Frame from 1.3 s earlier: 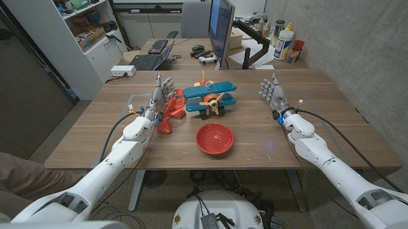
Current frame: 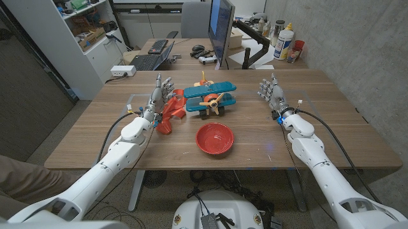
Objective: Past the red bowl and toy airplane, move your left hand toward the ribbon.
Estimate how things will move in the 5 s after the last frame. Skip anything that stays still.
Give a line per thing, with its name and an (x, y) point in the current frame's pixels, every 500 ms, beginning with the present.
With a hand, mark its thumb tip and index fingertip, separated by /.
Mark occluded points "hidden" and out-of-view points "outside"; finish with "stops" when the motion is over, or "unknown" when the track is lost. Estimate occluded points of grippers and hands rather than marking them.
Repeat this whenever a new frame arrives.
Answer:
left robot hand: (159, 73)/(171, 78) (160, 73)/(171, 78) (161, 73)/(170, 78) (163, 73)/(171, 79) (167, 73)/(172, 80) (170, 74)/(173, 81) (173, 75)/(173, 82) (176, 77)/(172, 83) (179, 80)/(172, 85) (180, 82)/(173, 87) (179, 85)/(171, 88)

